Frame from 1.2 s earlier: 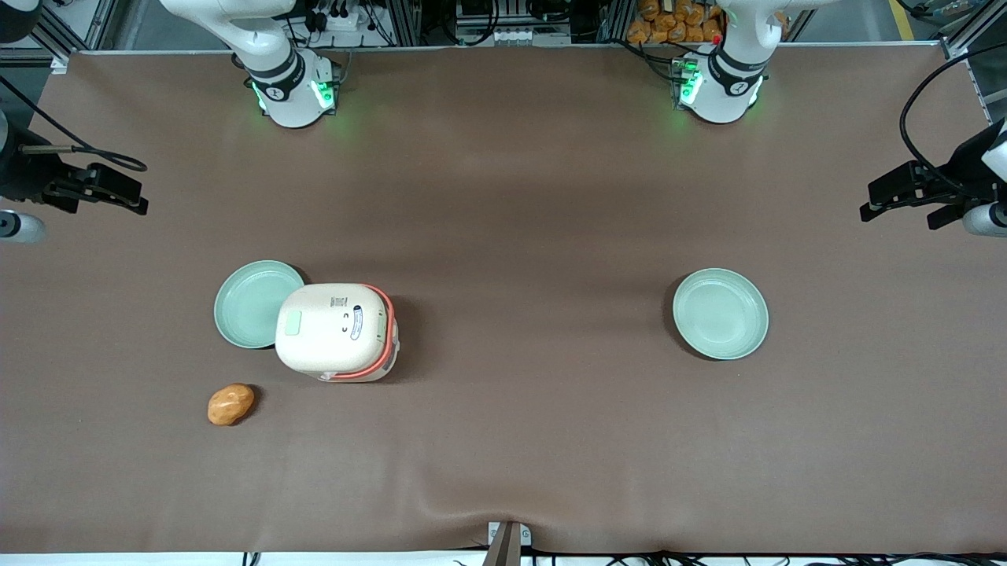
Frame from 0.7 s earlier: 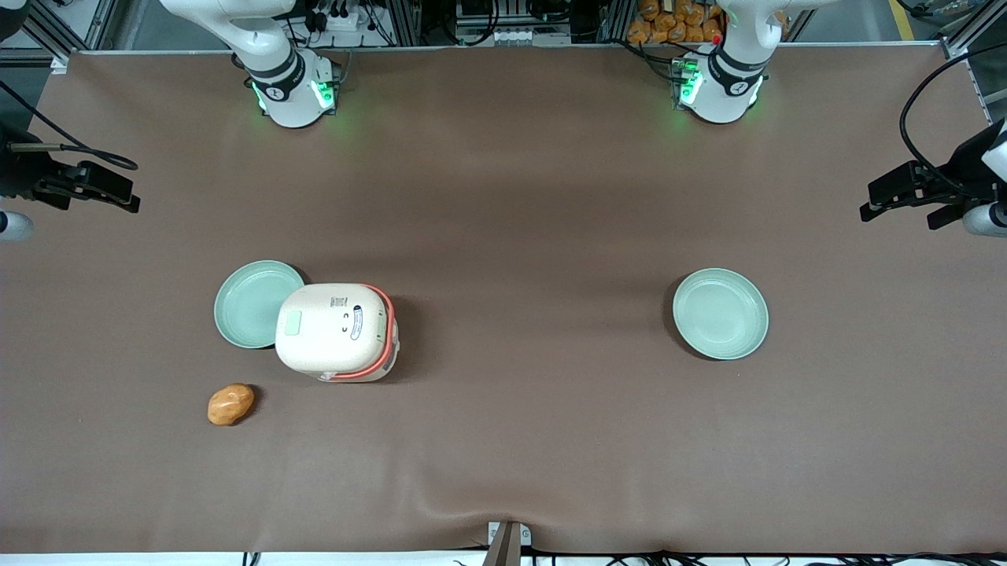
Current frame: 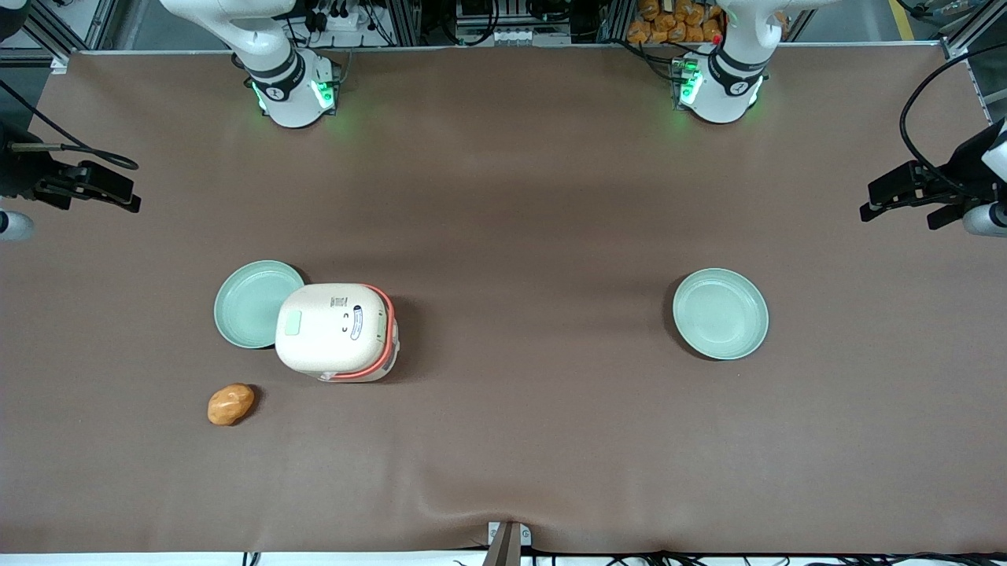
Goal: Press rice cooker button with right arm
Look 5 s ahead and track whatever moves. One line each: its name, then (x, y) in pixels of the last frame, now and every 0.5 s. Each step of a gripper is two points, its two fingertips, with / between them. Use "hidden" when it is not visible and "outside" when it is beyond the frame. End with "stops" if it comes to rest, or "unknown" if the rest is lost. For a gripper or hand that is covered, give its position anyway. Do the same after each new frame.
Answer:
gripper: (74, 205)/(137, 207) (73, 204)/(136, 207) (79, 199)/(142, 200) (185, 239)/(243, 231) (264, 294)/(286, 291) (291, 311)/(296, 311) (289, 317)/(294, 317) (291, 317)/(295, 317) (293, 319)/(296, 319) (283, 324)/(299, 323) (232, 295)/(284, 291)

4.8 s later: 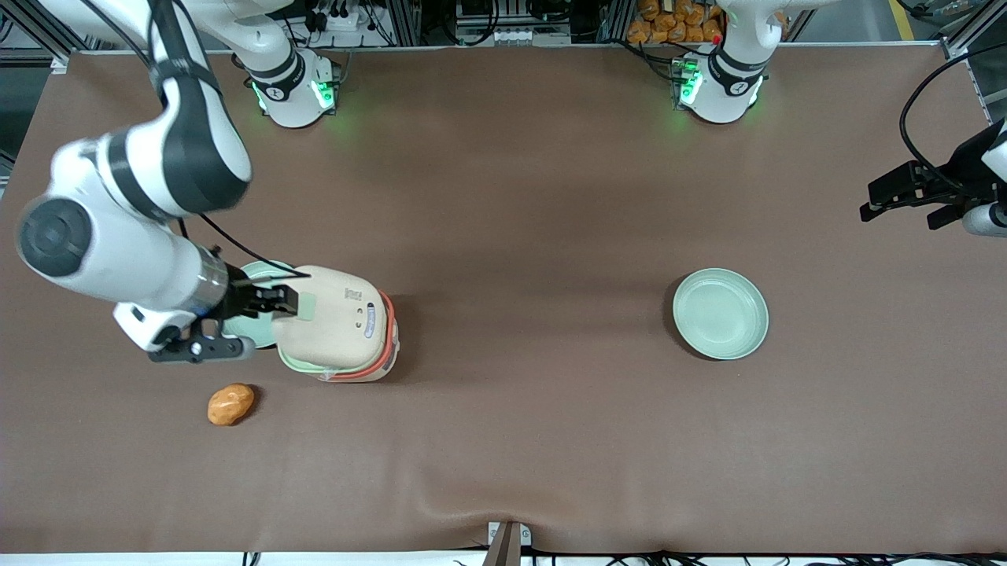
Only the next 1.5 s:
gripper: (260, 312)/(294, 309) (202, 274)/(258, 270) (95, 219)/(156, 214) (44, 203)/(111, 199)

